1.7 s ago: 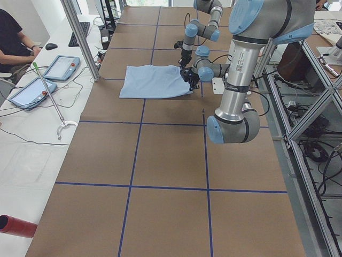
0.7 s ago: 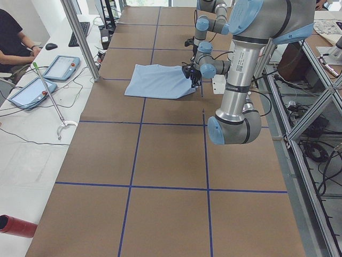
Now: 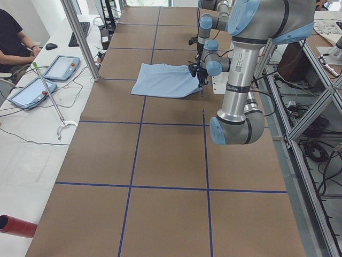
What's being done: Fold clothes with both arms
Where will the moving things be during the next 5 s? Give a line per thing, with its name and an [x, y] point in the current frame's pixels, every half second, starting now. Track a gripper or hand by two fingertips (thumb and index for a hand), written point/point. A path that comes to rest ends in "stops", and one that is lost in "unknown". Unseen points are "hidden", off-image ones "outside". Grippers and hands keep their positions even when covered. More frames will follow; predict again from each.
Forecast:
light blue shirt: [167, 81] [165, 81] [163, 80] [159, 80] [147, 82] stops
robot's left gripper: [200, 87]/[199, 87] [199, 87]/[199, 87] [180, 81]/[180, 81] [154, 77]/[154, 77] [125, 83]/[125, 82] [120, 89]/[120, 80] [118, 93]/[120, 83] [122, 101]/[123, 90] [122, 103]/[124, 92] stops
robot's right gripper: [200, 66]/[200, 66] [194, 65]/[194, 65] [183, 61]/[184, 61] [163, 60]/[163, 60] [142, 61]/[144, 60] [137, 60]/[145, 57] [139, 63]/[146, 58] [146, 68]/[150, 62] [158, 69]/[158, 63] [158, 71]/[157, 66] [156, 72]/[155, 67]

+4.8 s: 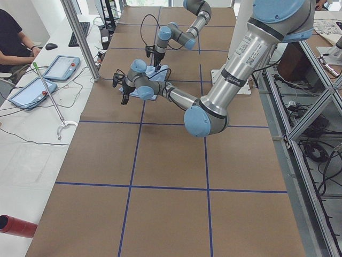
person's right hand: [38, 56]/[41, 58] [38, 56]/[41, 58] [38, 56]/[41, 58] [41, 53]/[44, 55] [46, 49]/[50, 51] [51, 44]/[56, 47] stops
robot's left gripper: [123, 104]/[124, 93] [123, 104]/[124, 93] [123, 104]/[124, 93] [123, 103]/[124, 92] [123, 102]/[124, 91] [123, 102]/[124, 90] [123, 100]/[124, 89] [120, 100]/[122, 89] [105, 117]/[111, 105] [93, 152]/[103, 138] [102, 181]/[114, 164]
robot's right gripper: [156, 72]/[155, 67] [156, 72]/[155, 68] [156, 73]/[156, 69] [156, 73]/[156, 70] [153, 69]/[153, 69] [142, 60]/[142, 60] [139, 60]/[139, 58] [134, 53]/[134, 46] [135, 25]/[134, 19] [150, 5]/[149, 1] outside

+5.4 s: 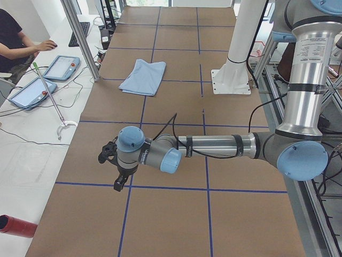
robot's left gripper: [120, 187]/[130, 169] [125, 183]/[134, 165] [127, 196]/[135, 178] [132, 188]/[140, 171] [152, 181]/[159, 164] [150, 182]/[158, 164] [149, 183]/[157, 165] [149, 187]/[157, 169] [150, 189]/[157, 170] [154, 194]/[161, 176] [156, 195]/[162, 177]
robot's right gripper: outside outside outside outside [164, 5]/[164, 1] [162, 7]/[162, 4] [167, 3]/outside [170, 4]/[170, 0] stops

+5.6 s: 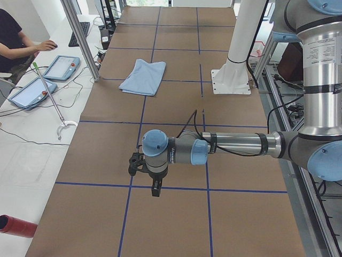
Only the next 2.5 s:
robot's left gripper: [157, 192]/[161, 173] [157, 190]/[160, 171] [157, 190]/[160, 170] [156, 189]/[160, 170] [156, 188]/[160, 169] [149, 185]/[153, 166]

